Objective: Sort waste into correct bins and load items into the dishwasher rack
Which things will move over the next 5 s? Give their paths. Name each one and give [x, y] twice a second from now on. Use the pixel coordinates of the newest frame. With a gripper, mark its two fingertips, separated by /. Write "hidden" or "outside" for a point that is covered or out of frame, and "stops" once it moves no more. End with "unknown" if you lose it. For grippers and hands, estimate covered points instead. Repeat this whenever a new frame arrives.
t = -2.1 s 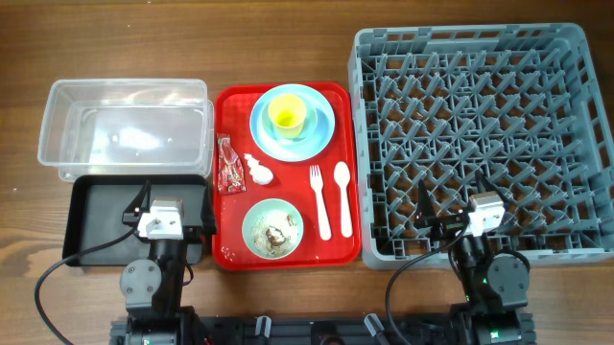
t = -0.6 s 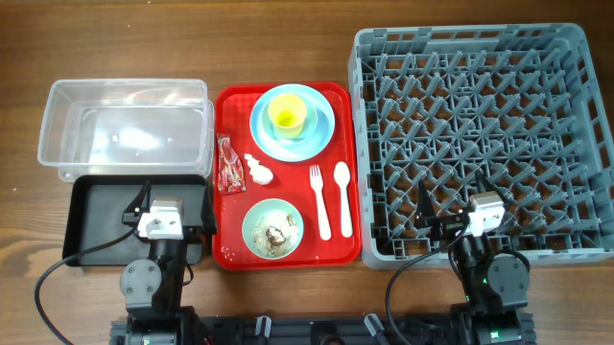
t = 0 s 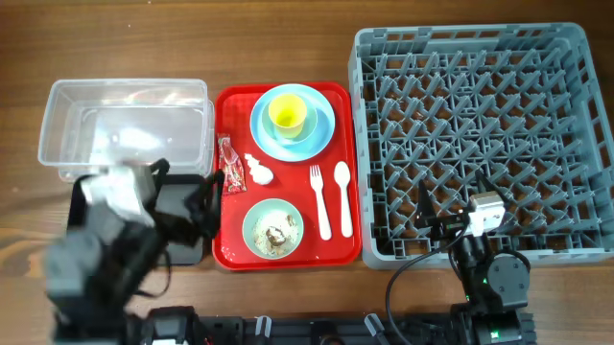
crumpled white napkin: [259, 172] [259, 172] [259, 172] hidden hidden hidden [138, 158] hidden [138, 158] stops
red wrapper: [230, 167] [230, 167] [230, 167] [230, 167] [230, 167] [230, 167] [230, 167] [230, 167] hidden hidden [248, 172]
robot's left gripper: [168, 160]/[220, 172] [232, 122]/[232, 122] [247, 164]/[273, 155] [256, 166]/[274, 160] [260, 177]/[264, 176] [205, 95]/[205, 95] [134, 127]/[168, 99] [211, 155]/[238, 143] [238, 176]/[238, 176] [237, 172]/[237, 172] [256, 171]/[267, 169]

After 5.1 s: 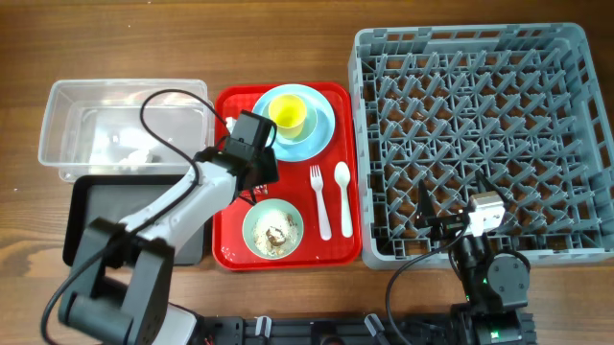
red wrapper: [248, 172] [248, 172] hidden hidden hidden [163, 126] stops
green bowl: [272, 229] [272, 229] [272, 229] [272, 229] [272, 229] [272, 229] [272, 229] [272, 229] [269, 224] [257, 204] [253, 199]
rice and food scraps: [274, 234] [274, 234] [274, 234] [274, 234] [274, 234] [274, 234] [274, 234] [274, 234] [271, 229] [260, 210] [256, 206]
robot's left gripper: [253, 169]/[271, 166] [242, 168]/[272, 166] [248, 173]/[259, 172] [237, 123]/[237, 123] [144, 118]/[166, 97] [193, 112]/[194, 112] [278, 200]/[279, 199] [275, 220]/[275, 220] [262, 213]/[262, 213] [244, 184]/[251, 184] [239, 188]/[259, 187]

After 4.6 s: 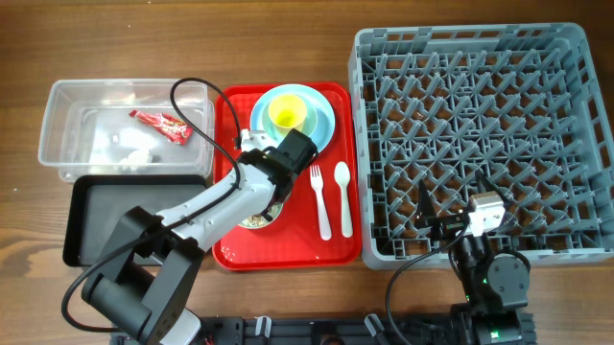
green bowl: [254, 199] [253, 199] [253, 199] [253, 199] [253, 199] [253, 200] [216, 201] [174, 193] [144, 182] [125, 192] [105, 201]
rice and food scraps: [257, 206] [256, 206] hidden hidden hidden hidden [195, 207] [173, 202] [136, 193] [130, 221] [121, 233]
robot's left gripper: [242, 181]/[250, 180] [246, 192]/[272, 191] [278, 202]/[295, 203] [281, 204]/[292, 203] [281, 199]/[290, 199] [285, 198]/[285, 198] [263, 193]/[263, 193] [157, 171]/[157, 171] [139, 160]/[139, 160] [120, 174]/[120, 174] [91, 197]/[91, 197]

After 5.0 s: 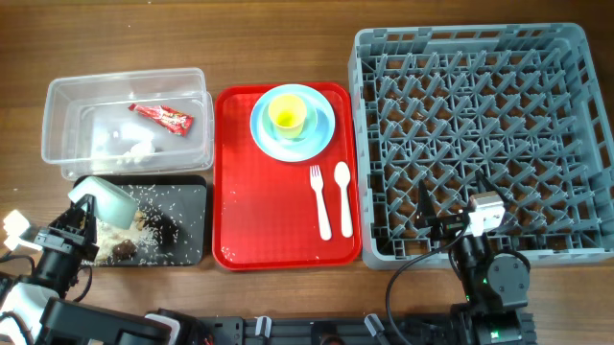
green bowl: [105, 201] [109, 196] [114, 191] [144, 178] hidden hidden hidden [281, 195] [276, 199] stops
robot's left gripper: [91, 197]/[91, 197] [95, 193]/[95, 193] [102, 185]/[101, 185] [130, 171]/[130, 171] [243, 165]/[243, 165] [314, 196]/[314, 196] [313, 194]/[313, 194] [312, 195]/[313, 195] [296, 199]/[301, 199] [268, 169]/[281, 168] [188, 133]/[190, 132]

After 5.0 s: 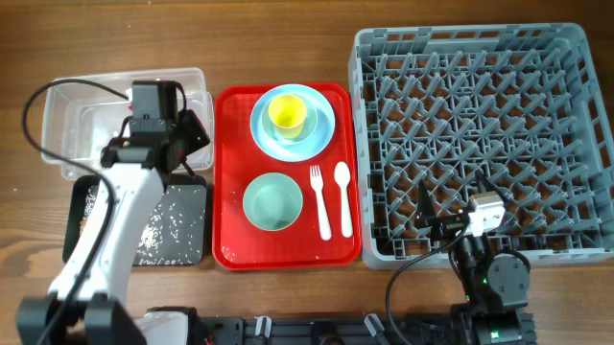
robot's left gripper: [188, 133]/[190, 132] [192, 151]/[193, 150] [160, 118]/[186, 103] [120, 130]/[159, 96] stops
robot's right gripper: [422, 181]/[474, 171] [422, 181]/[474, 171] [422, 181]/[474, 171] [423, 179]/[476, 169] [420, 174]/[472, 159] [392, 76]/[420, 75] [278, 122]/[304, 114] [267, 105]/[280, 95] [272, 113]/[278, 108] [272, 117]/[277, 113] [273, 128]/[280, 122]

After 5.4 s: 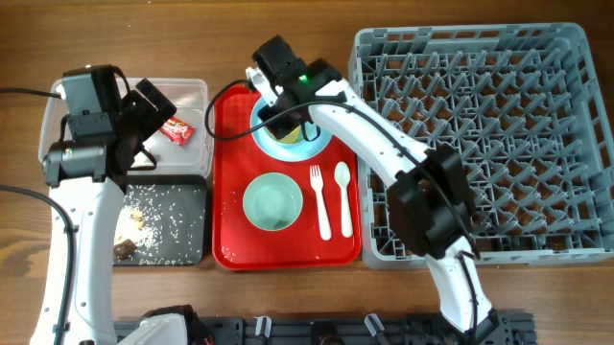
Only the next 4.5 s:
yellow cup: [284, 123] [284, 123] hidden hidden hidden hidden [369, 54] [373, 74] [379, 74] [388, 79]
robot's right gripper: [272, 123]/[282, 115] [266, 122]/[276, 113] [268, 139]/[278, 131] [275, 133]/[277, 131] [270, 102]/[271, 102] [338, 45]/[338, 45] [371, 52]/[371, 52] [376, 71]/[376, 71] [380, 71]/[380, 71] [387, 77]/[387, 77]

